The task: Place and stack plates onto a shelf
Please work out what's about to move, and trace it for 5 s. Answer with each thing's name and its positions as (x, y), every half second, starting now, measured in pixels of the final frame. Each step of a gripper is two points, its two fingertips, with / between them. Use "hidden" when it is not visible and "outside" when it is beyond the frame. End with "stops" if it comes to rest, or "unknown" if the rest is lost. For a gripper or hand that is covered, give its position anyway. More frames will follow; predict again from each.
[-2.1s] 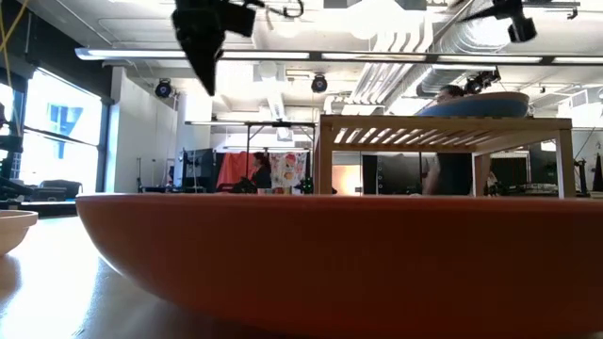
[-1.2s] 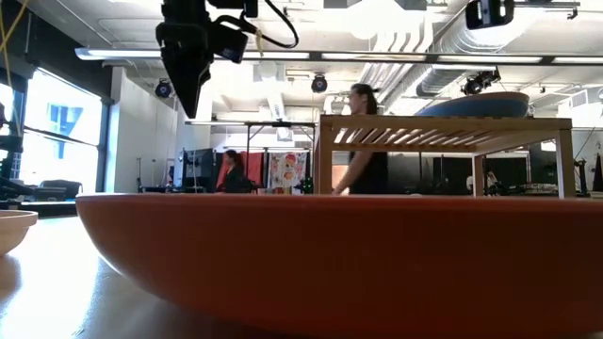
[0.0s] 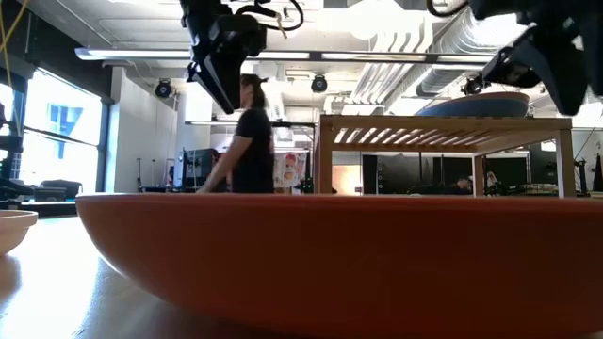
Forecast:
dark teal plate: hidden hidden hidden hidden hidden hidden (595, 131) (567, 84) (524, 36) (463, 15) (448, 14)
robot's right gripper: outside/(579, 115) outside outside outside outside outside outside outside (580, 40)/(580, 40) (505, 36)/(505, 36) (509, 16)/(509, 16)

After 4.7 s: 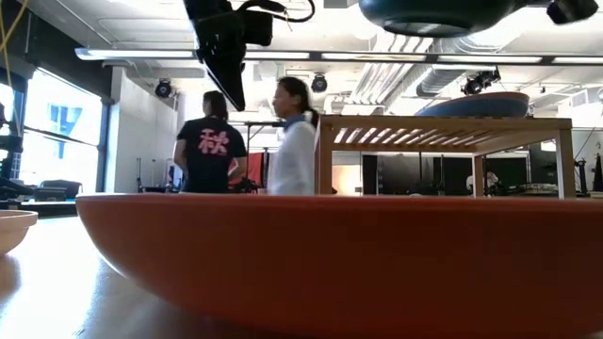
dark teal plate: (438, 7) (454, 18) (471, 30) (453, 10) (453, 43) (465, 70) (468, 90) (464, 95) stops
robot's left gripper: (242, 111)/(242, 108) (241, 111)/(240, 109) (242, 111)/(241, 108) (243, 111)/(242, 109) (242, 117)/(243, 116) (242, 119)/(243, 118) (242, 119)/(243, 118) (245, 118)/(246, 117) (245, 118)/(248, 114) (242, 111)/(246, 105) (239, 97)/(243, 88)
robot's right gripper: (490, 23)/(490, 23) (517, 13)/(517, 13) (526, 18)/(526, 18) (495, 0)/(495, 0) (496, 30)/(496, 30) (500, 50)/(500, 50) (507, 80)/(507, 80) (505, 88)/(513, 87) (469, 64)/(482, 67) (448, 38)/(460, 47) (448, 29)/(459, 39)

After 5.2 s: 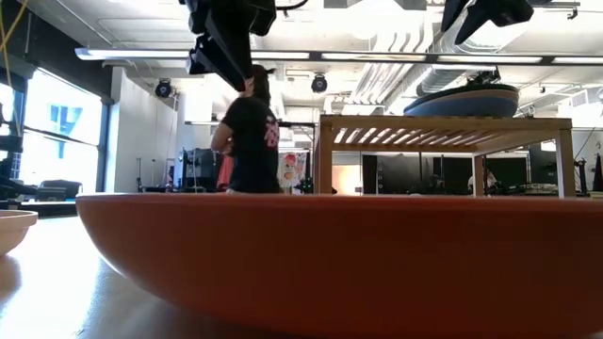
red-orange plate: (373, 262) (373, 262) (373, 262) (373, 262) (373, 262) (372, 261) (367, 246) (340, 160) (299, 58) (277, 53) (250, 53)
robot's left gripper: (242, 90)/(248, 80) (258, 86)/(269, 72) (275, 132)/(290, 117) (262, 153)/(278, 139) (259, 191)/(275, 180) (253, 229)/(270, 222) (257, 227)/(257, 226) (250, 162)/(251, 162) (245, 91)/(245, 91) (243, 78)/(243, 78) (216, 75)/(216, 75)
robot's right gripper: (444, 34)/(455, 44) (440, 46)/(448, 55) (440, 47)/(447, 57) (440, 48)/(447, 57) (439, 49)/(446, 57) (442, 50)/(448, 59) (442, 50)/(448, 59) (442, 50)/(448, 58) (423, 43)/(430, 53) outside/(363, 6) outside

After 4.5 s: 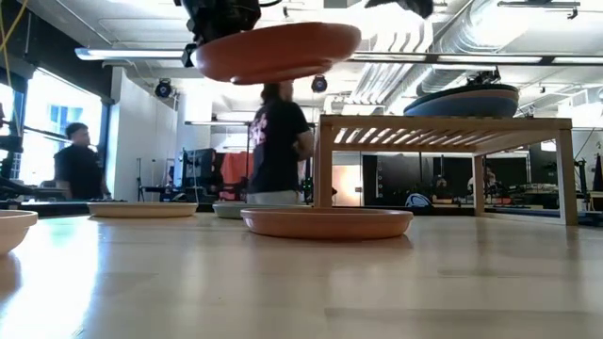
red-orange plate: (277, 53) (250, 53) (223, 54) (221, 56) (237, 57) (256, 49) (266, 49) (269, 51) (274, 52) (301, 60) (343, 57)
robot's left gripper: (243, 78)/(243, 78) (216, 75)/(216, 75) (201, 67)/(201, 67) (202, 67)/(202, 67) (218, 70)/(218, 70) (233, 64)/(233, 64) (242, 60)/(242, 60) (241, 61)/(241, 60) (241, 66)/(244, 62) (240, 60)/(243, 52) (237, 59)/(239, 54)
robot's right gripper: outside/(363, 6) outside outside/(324, 2) (298, 33)/(307, 42) (301, 36)/(310, 45) (307, 41)/(317, 49) (312, 45)/(321, 51) (316, 48)/(317, 49) (322, 51)/(322, 51) (337, 60)/(337, 60) (380, 47)/(380, 47)

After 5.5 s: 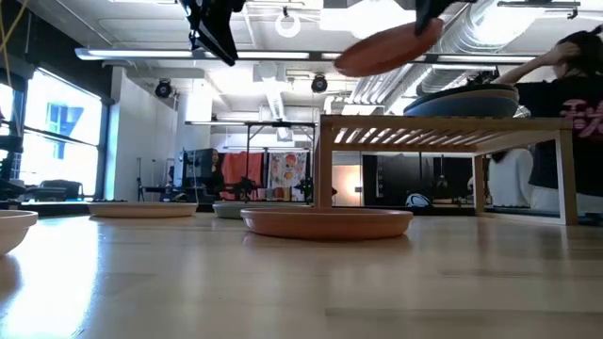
red-orange plate: (389, 48) (440, 61) (457, 78) (458, 87) stops
robot's right gripper: (417, 36)/(417, 36) (478, 50)/(478, 50) (506, 75)/(506, 75) (503, 85)/(503, 85) (506, 89)/(506, 89) stops

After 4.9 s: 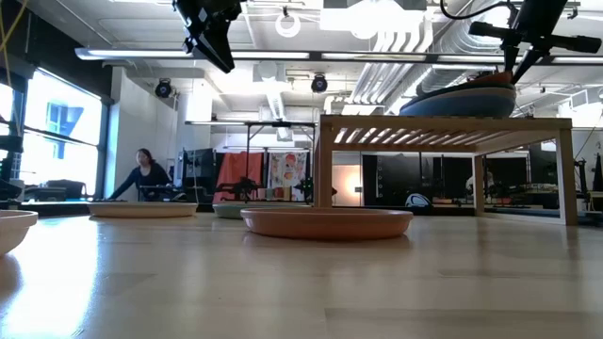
robot's right gripper: (505, 90)/(505, 90) (505, 90)/(505, 90) (503, 89)/(508, 90) (492, 82)/(506, 86) (499, 84)/(513, 87) (491, 81)/(504, 85) (449, 53)/(458, 61) (419, 42)/(425, 54) (422, 68)/(429, 79) (426, 86)/(434, 94) (432, 97)/(440, 103)

